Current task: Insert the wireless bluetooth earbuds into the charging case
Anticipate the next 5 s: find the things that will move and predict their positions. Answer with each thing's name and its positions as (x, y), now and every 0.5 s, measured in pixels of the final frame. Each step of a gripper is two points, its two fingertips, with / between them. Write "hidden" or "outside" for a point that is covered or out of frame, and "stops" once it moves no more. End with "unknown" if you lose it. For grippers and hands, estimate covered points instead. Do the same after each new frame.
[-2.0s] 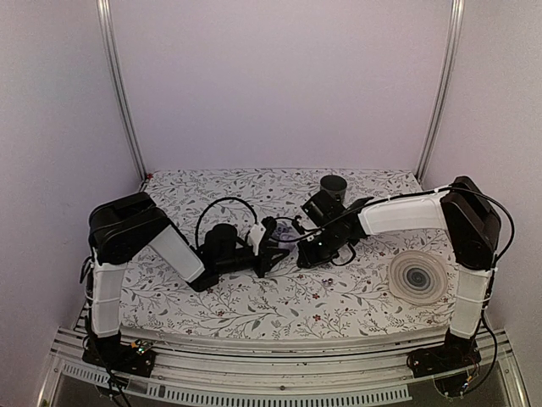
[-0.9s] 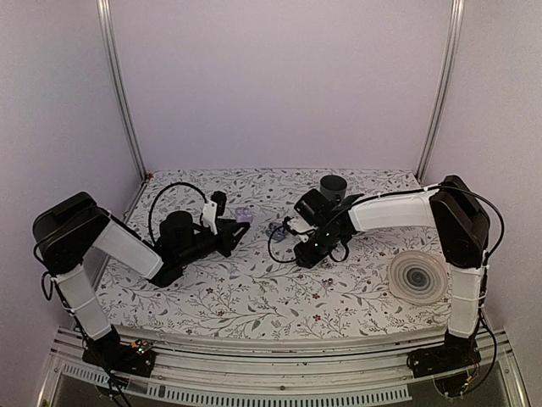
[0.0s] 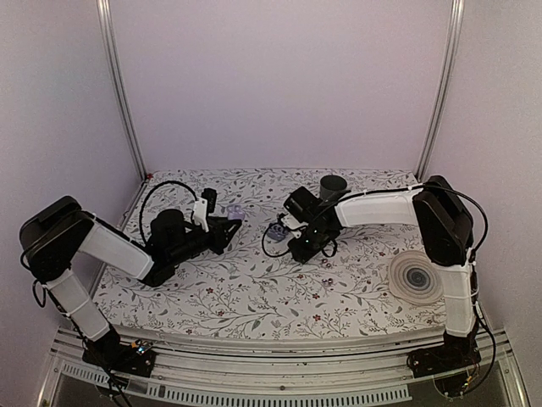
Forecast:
lavender charging case: (235, 213) (237, 211) (238, 209) (241, 209) (245, 211) (250, 212) (254, 214) (255, 215) (255, 215) (260, 216) (277, 230)
robot's left gripper: (236, 220)/(240, 222) (237, 219)/(241, 220) (238, 218)/(242, 219) (239, 216)/(243, 217) (241, 217)/(245, 219) (253, 222)/(257, 225) (253, 221)/(257, 224) (253, 221)/(257, 224) (253, 221)/(257, 224) (258, 221)/(261, 225) (276, 233)/(278, 238)
robot's right gripper: (296, 257)/(306, 250) (295, 251)/(306, 249) (303, 263)/(313, 260) (301, 262)/(307, 258) (301, 260)/(303, 258) (302, 251)/(306, 249) (299, 259)/(310, 254) (296, 258)/(306, 254) (297, 256)/(302, 254) (298, 249)/(302, 248) (306, 244)/(309, 242)

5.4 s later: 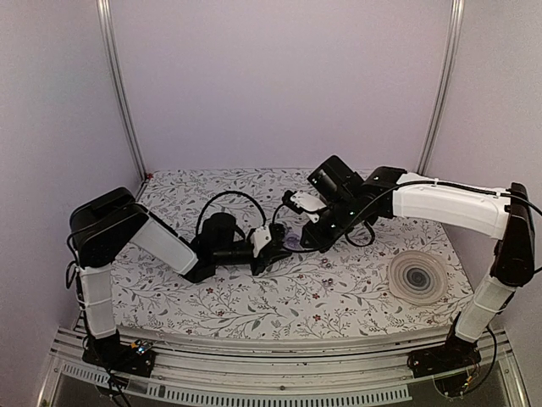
lavender charging case: (292, 242) (294, 246) (295, 251) (296, 255) (298, 259) hidden hidden hidden hidden (285, 254) (279, 250)
robot's left gripper: (289, 248)/(290, 254) (292, 244)/(293, 251) (295, 250)/(297, 256) (298, 252)/(300, 259) (301, 262)/(303, 268) (302, 266)/(304, 273) (302, 266)/(304, 273) (303, 267)/(304, 273) (301, 266)/(303, 273) (279, 258)/(282, 262) (274, 252)/(278, 256)
robot's right gripper: (303, 245)/(306, 242) (300, 252)/(302, 249) (300, 253)/(303, 250) (302, 257)/(304, 254) (304, 267)/(306, 265) (304, 272)/(307, 269) (303, 276)/(307, 272) (302, 276)/(307, 271) (303, 269)/(310, 264) (314, 282)/(324, 275) (314, 290)/(325, 284)

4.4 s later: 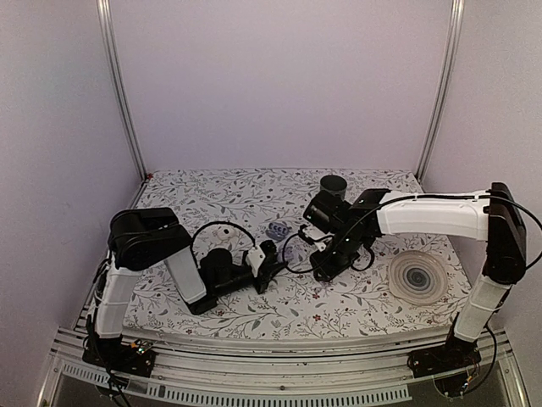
lavender charging case: (285, 254) (280, 250) (274, 247) (274, 247) (274, 247) (272, 245) (269, 243) (265, 245) (261, 248) stops
white earbud: (283, 256) (277, 252) (272, 249) (272, 249) (272, 249) (269, 247) (266, 245) (262, 247) (259, 249) stops
robot's left gripper: (283, 258)/(286, 263) (274, 252)/(278, 256) (273, 252)/(277, 256) (273, 251)/(276, 256) (273, 252)/(277, 257) (274, 250)/(278, 254) (267, 250)/(271, 254) (264, 247)/(268, 251) (261, 252)/(265, 256) stops
robot's right gripper: (316, 279)/(326, 272) (314, 289)/(325, 283) (311, 292)/(321, 286) (315, 293)/(322, 290) (314, 285)/(319, 283) (309, 258)/(317, 257) (308, 282)/(322, 280) (308, 280)/(320, 279) (308, 289)/(319, 287) (307, 289)/(316, 287) (306, 290)/(314, 289)

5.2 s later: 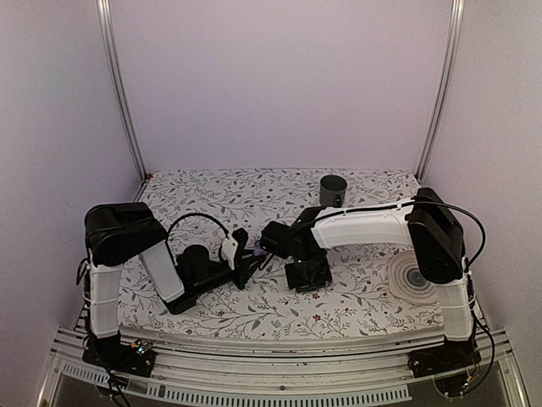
lavender charging case: (260, 248) (259, 246) (256, 239) (251, 222) (250, 216) (252, 214) (252, 213) (253, 214) (255, 217) (266, 201) (275, 184)
white earbud: (257, 250) (256, 247) (253, 240) (248, 224) (247, 218) (249, 216) (250, 215) (251, 216) (252, 219) (263, 202) (272, 185)
white earbud: hidden hidden hidden (324, 240) (324, 240) (324, 240) (324, 240) hidden hidden hidden (291, 179)
robot's left gripper: (260, 253)/(264, 257) (261, 253)/(264, 257) (255, 244)/(259, 248) (251, 228)/(255, 232) (251, 222)/(255, 226) (252, 220)/(256, 224) (252, 219)/(256, 223) (254, 220)/(258, 224) (256, 223)/(259, 226) (268, 208)/(271, 210) (279, 192)/(281, 193)
robot's right gripper: (305, 290)/(314, 288) (308, 287)/(310, 287) (312, 251)/(323, 251) (320, 228)/(331, 229) (325, 234)/(332, 233) (322, 236)/(328, 236) (322, 239)/(326, 239) (323, 237)/(324, 237) (327, 234)/(327, 234) (315, 185)/(316, 185) (297, 180)/(297, 180)

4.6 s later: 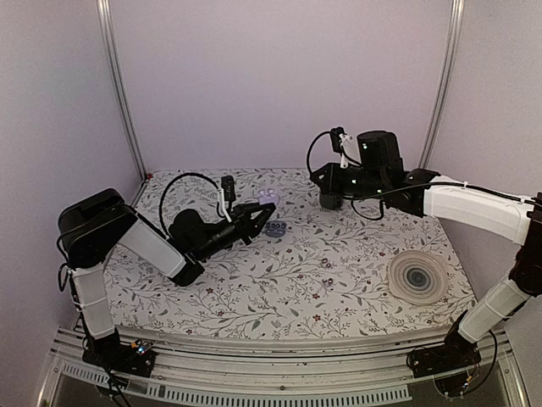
lavender charging case: (268, 198) (277, 181) (287, 186) (289, 182) (290, 179) (291, 178) (293, 181) (292, 187) (291, 194) (288, 195) (285, 199)
white earbud: (265, 198) (273, 182) (284, 186) (285, 182) (287, 179) (288, 178) (289, 180) (289, 187) (288, 194) (284, 195) (282, 199)
white earbud: hidden (291, 179) (291, 167) (291, 173) (293, 171) (293, 172) (295, 177) (296, 184) (295, 192) (290, 193) (290, 198)
robot's left gripper: (270, 204)/(273, 206) (281, 190)/(283, 192) (290, 195)/(292, 197) (295, 191)/(296, 193) (295, 189)/(297, 191) (297, 188)/(299, 191) (297, 188)/(298, 191) (295, 195)/(297, 198) (292, 202)/(294, 206) (289, 201)/(292, 205) (287, 205)/(289, 210)
robot's right gripper: (313, 176)/(314, 176) (295, 179)/(296, 179) (296, 168)/(296, 168) (295, 173)/(296, 172) (297, 171)/(298, 171) (297, 172)/(298, 172) (298, 177)/(300, 176) (301, 183)/(306, 182) (296, 173)/(306, 171) (291, 189)/(307, 187) (296, 192)/(311, 192)

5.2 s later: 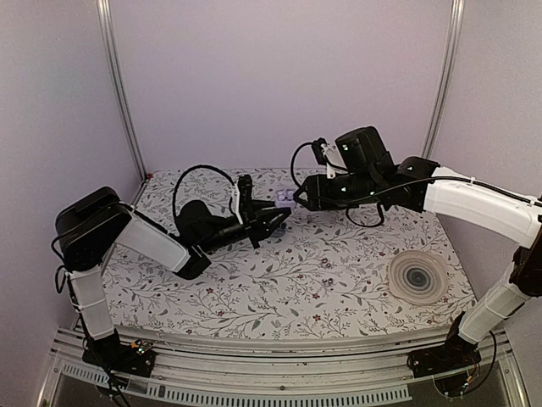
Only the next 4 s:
robot's right gripper: (295, 197)/(310, 197) (294, 196)/(309, 196) (293, 197)/(307, 197) (291, 199)/(306, 198) (295, 203)/(311, 201) (297, 194)/(313, 192) (284, 201)/(301, 197) (291, 199)/(307, 197) (292, 200)/(309, 198)

